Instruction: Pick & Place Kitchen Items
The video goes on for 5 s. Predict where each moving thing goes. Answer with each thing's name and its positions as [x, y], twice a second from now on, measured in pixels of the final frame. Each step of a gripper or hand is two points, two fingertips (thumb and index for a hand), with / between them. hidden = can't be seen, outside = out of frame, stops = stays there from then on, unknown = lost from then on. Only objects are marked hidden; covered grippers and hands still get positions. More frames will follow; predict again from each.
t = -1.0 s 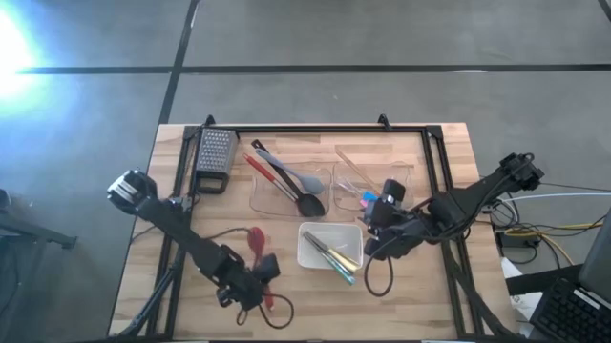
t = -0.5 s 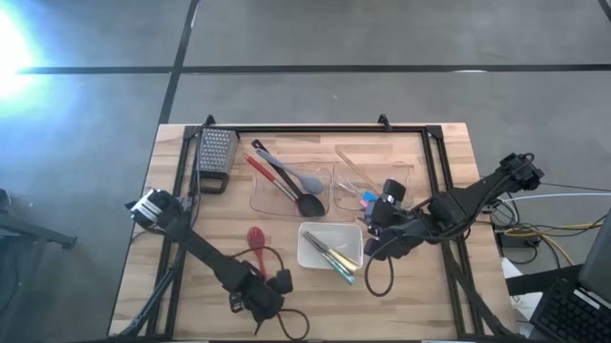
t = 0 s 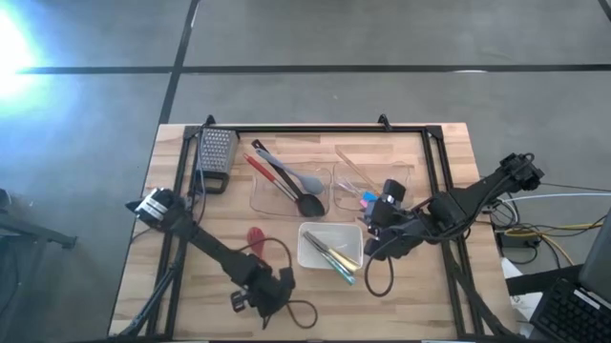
red slotted spoon: [262, 266] hidden [248, 244] [261, 222] [274, 183] [281, 164] [287, 166] [290, 174] [290, 182] [290, 188] [288, 190]
human hand on the left: outside outside outside outside [551, 49]/[547, 55] [446, 27]/[439, 36] [313, 30]/[308, 38] outside outside outside outside
robot's left gripper: [272, 300]/[265, 303] [269, 293]/[264, 296] [271, 281]/[266, 286] [265, 245]/[263, 252] [274, 187]/[272, 195] [270, 143]/[269, 149] [273, 129]/[273, 131] [265, 142]/[267, 144] [268, 146]/[270, 148] [273, 156]/[277, 163] [266, 162]/[271, 171]

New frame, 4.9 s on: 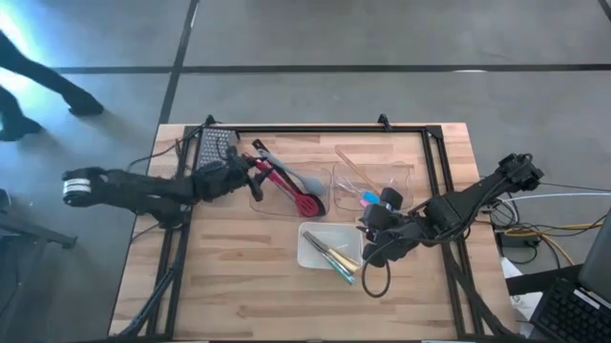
robot's left gripper: [268, 159]/[274, 168] [248, 156]/[253, 167] [264, 168]/[263, 180] [243, 183]/[243, 191] [222, 184]/[222, 191] [235, 195]/[235, 202] [243, 205]/[243, 212] stops
robot's right gripper: [358, 227]/[360, 221] [358, 226]/[359, 221] [348, 237]/[348, 234] [365, 221]/[365, 220] [400, 197]/[400, 196] [414, 190]/[414, 190] [405, 200]/[405, 199] [396, 207]/[396, 207] [388, 214]/[388, 213] [388, 183]/[388, 182] [385, 197]/[385, 196]

